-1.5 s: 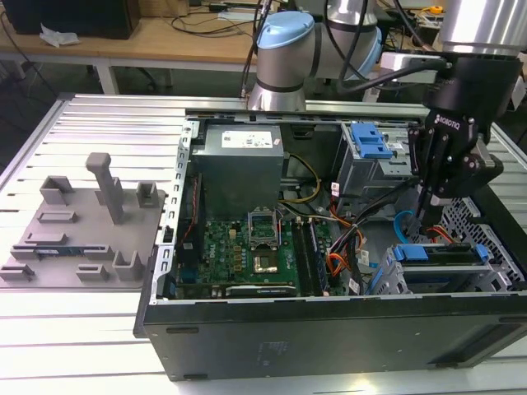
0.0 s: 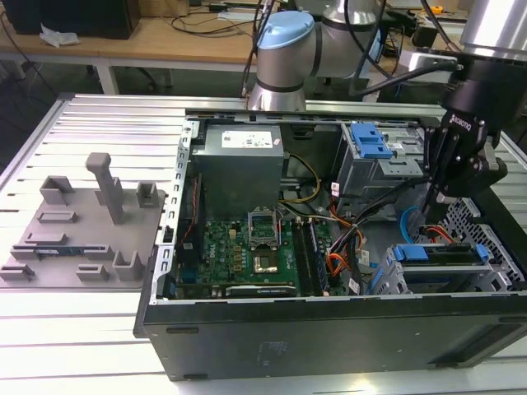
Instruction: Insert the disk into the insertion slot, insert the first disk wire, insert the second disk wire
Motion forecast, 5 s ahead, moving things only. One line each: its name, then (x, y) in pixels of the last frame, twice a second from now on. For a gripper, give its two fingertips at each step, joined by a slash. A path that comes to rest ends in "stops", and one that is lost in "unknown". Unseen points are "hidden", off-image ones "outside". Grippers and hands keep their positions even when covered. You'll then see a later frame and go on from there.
gripper: (432, 214)/(434, 217) (433, 216)/(435, 219) (434, 219)/(436, 222) (434, 216)/(436, 219) (436, 217)/(439, 220) (439, 221)/(441, 224) (441, 223)/(443, 227) (440, 223)/(443, 227) (439, 224)/(441, 227) (442, 226)/(444, 230) (444, 229)/(446, 233)

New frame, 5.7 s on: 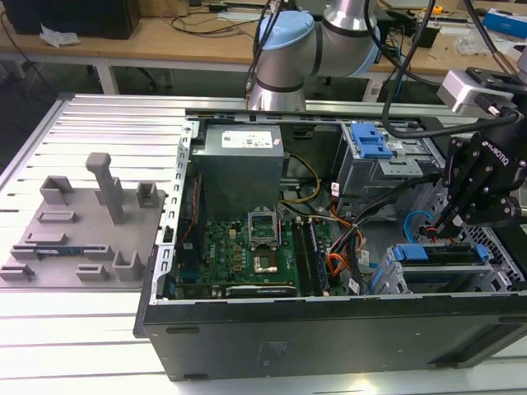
gripper: (444, 229)/(447, 233) (444, 228)/(446, 232) (444, 228)/(446, 232) (447, 233)/(449, 238) (448, 236)/(450, 240) (448, 237)/(451, 241) (448, 238)/(450, 242) (447, 239)/(449, 243) (446, 240)/(448, 244) (445, 241)/(447, 246) (443, 244)/(445, 249)

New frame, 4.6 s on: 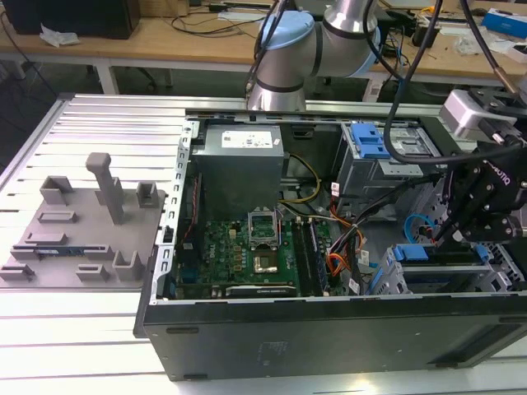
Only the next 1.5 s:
gripper: (445, 242)/(447, 246) (441, 244)/(444, 249) (449, 219)/(460, 237) (457, 205)/(468, 222)

